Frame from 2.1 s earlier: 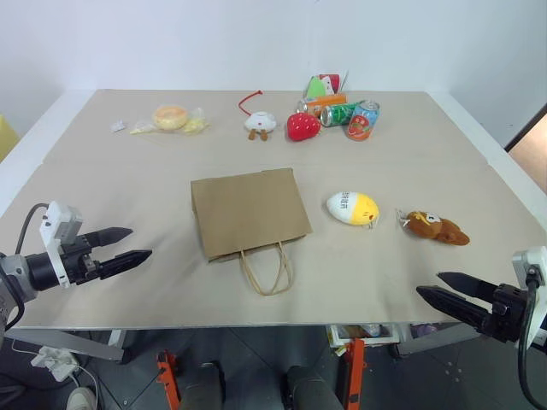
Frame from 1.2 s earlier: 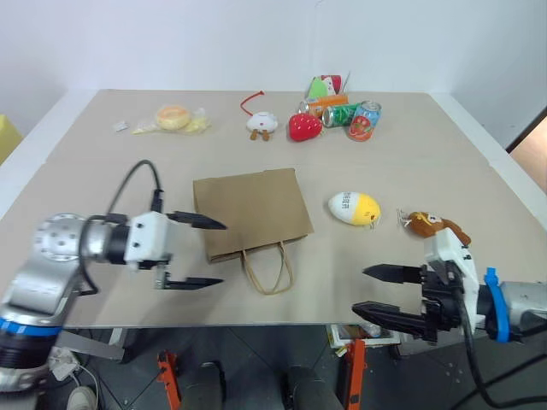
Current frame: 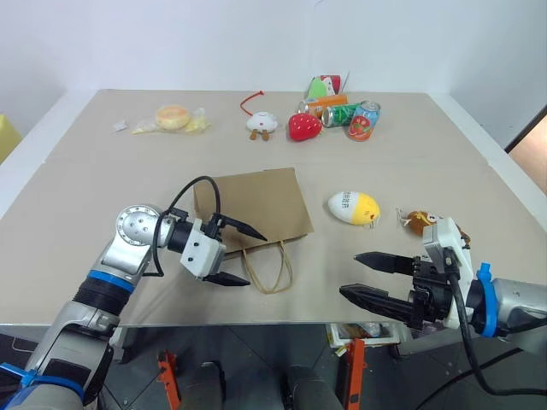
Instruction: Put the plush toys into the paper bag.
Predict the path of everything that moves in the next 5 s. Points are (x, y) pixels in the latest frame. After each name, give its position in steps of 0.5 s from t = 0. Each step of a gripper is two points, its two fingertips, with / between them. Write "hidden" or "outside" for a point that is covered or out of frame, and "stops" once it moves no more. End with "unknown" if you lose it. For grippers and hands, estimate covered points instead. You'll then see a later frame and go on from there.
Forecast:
brown paper bag: (251, 214) (251, 214) (251, 211) (252, 203) (255, 197) (257, 198) (258, 199) (260, 196) (265, 189) (263, 184) (255, 180)
left gripper: (268, 240)/(251, 283) (274, 243)/(258, 284) (270, 249)/(267, 260) (264, 213)/(265, 217) (262, 175)/(264, 179) (266, 172)/(267, 175) (269, 168)/(271, 172) (244, 133)/(246, 136) (275, 118)/(277, 121) (267, 120)/(269, 124) (251, 141)/(253, 144)
right gripper: (354, 257)/(339, 289) (354, 259)/(338, 290) (353, 259)/(337, 290) (338, 252)/(325, 273) (308, 237)/(302, 243) (284, 221)/(279, 226) (261, 205)/(256, 209) (278, 196)/(265, 206) (274, 195)/(257, 206) (278, 190)/(262, 201) (271, 211)/(265, 215)

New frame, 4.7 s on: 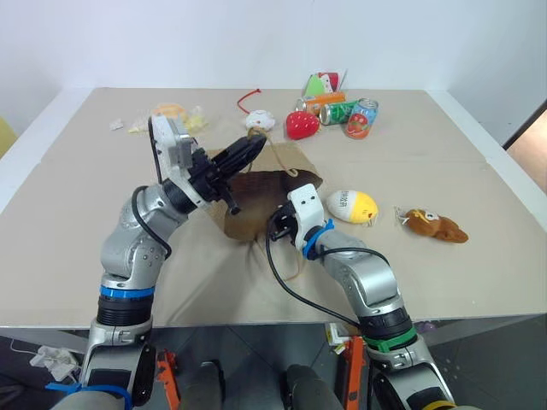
brown paper bag: (261, 188) (251, 174) (256, 179) (258, 181) (258, 181) (256, 178) stops
white and yellow egg plush: (353, 208) (353, 208) (353, 208) (353, 208) (355, 206) (338, 189) (294, 188) (264, 190) (256, 193) (252, 187) (251, 183)
left gripper: (264, 135)/(267, 138) (242, 144)/(244, 148) (250, 134)/(252, 137) (257, 144)/(260, 146) (259, 150)/(261, 152) (255, 148)/(257, 150) stops
right gripper: (275, 195)/(268, 202) (268, 221)/(263, 225) (346, 201)/(322, 219) (366, 192)/(340, 218) (360, 197)/(345, 216) (347, 187)/(336, 198) (306, 185)/(297, 196) (277, 186)/(270, 198) (267, 187)/(261, 199) (269, 166)/(254, 192) (348, 189)/(325, 219)

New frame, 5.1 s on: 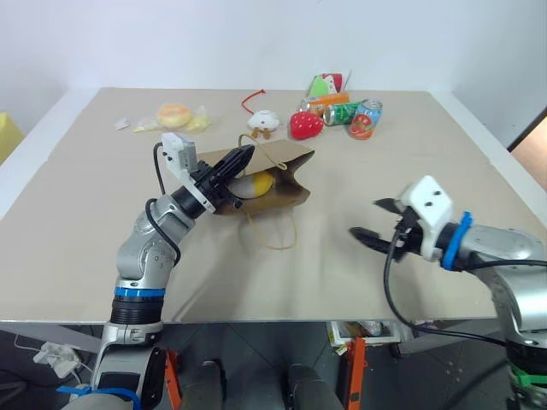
brown drumstick plush: hidden (436, 227) (436, 227) (422, 218) (354, 190) (301, 194) (270, 186) (262, 204) (269, 197) stops
left gripper: (253, 145)/(256, 147) (253, 144)/(256, 147) (253, 144)/(256, 147) (252, 144)/(255, 147) (250, 143)/(252, 145) (251, 142)/(254, 145) (251, 141)/(254, 143) (250, 140)/(253, 143) (250, 139)/(253, 142) (245, 135)/(248, 137) (242, 134)/(245, 135)
right gripper: (373, 202)/(349, 230) (441, 194)/(404, 218) (444, 210)/(412, 233) (421, 215)/(413, 223) (361, 185)/(354, 192) (309, 188)/(301, 197) (285, 177)/(277, 189) (266, 197)/(261, 207) (270, 190)/(262, 207) (307, 177)/(296, 216) (303, 183)/(294, 224)

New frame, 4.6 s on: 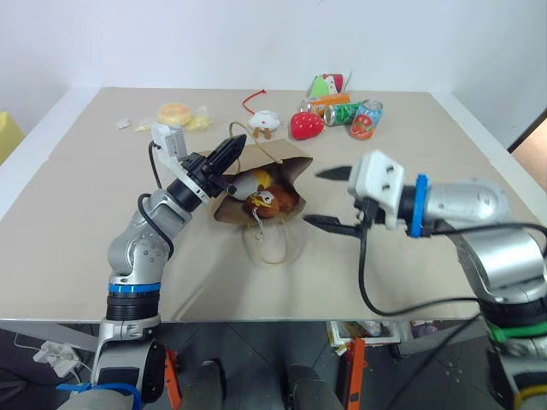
brown paper bag: (256, 181) (256, 179) (255, 178) (257, 177) (264, 184) (270, 189) (279, 195) stops
white and yellow egg plush: (250, 184) (249, 182) (248, 181) (247, 179) (243, 174) (240, 173) hidden hidden hidden hidden hidden
brown drumstick plush: (271, 202) (270, 199) (269, 196) (270, 189) (274, 175) (278, 165) (292, 172) (297, 177) stops
left gripper: (244, 134)/(247, 136) (242, 133)/(245, 135) (240, 133)/(243, 135) (238, 131)/(242, 133) (238, 125)/(241, 127) (231, 128)/(234, 132) (246, 154)/(249, 157) (253, 136)/(256, 139) (232, 90)/(229, 124) (198, 142)/(206, 167) (181, 171)/(196, 193)
right gripper: (315, 174)/(303, 218) (300, 185)/(292, 225) (286, 195)/(282, 232) (274, 198)/(274, 220) (279, 159)/(278, 173) (282, 129)/(280, 137) (300, 159)/(290, 172) (312, 132)/(295, 180) (344, 127)/(322, 175) (336, 190)/(323, 218) (315, 237)/(312, 242)

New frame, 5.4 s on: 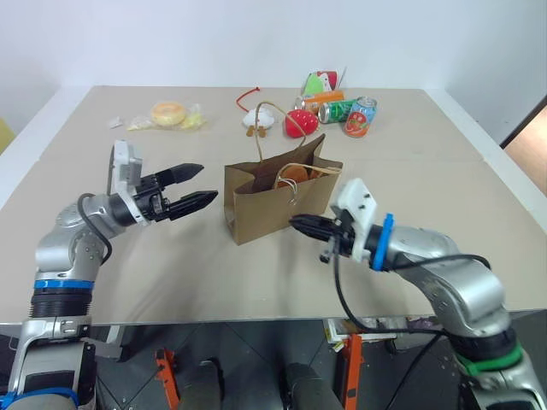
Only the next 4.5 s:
brown paper bag: (280, 193) (277, 191) (276, 191) (277, 191) (276, 200) (281, 238) (283, 225) (282, 223) (280, 217) (278, 211)
brown drumstick plush: (299, 179) (296, 167) (296, 167) (297, 169) (299, 178) (308, 220) (308, 205) (305, 201) stops
left gripper: (204, 167)/(219, 192) (219, 176)/(230, 201) (238, 175)/(248, 202) (250, 181)/(256, 196) (248, 187)/(252, 191) (246, 204)/(248, 208) (247, 198)/(249, 202) (242, 203)/(245, 207) (231, 186)/(234, 202) (203, 164)/(209, 188)
right gripper: (291, 218)/(289, 222) (279, 191)/(277, 196) (278, 190)/(275, 194) (277, 188)/(274, 192) (296, 190)/(294, 195) (368, 214)/(366, 219) (381, 216)/(378, 221) (375, 214)/(372, 220) (375, 211)/(372, 217) (382, 206)/(379, 211)

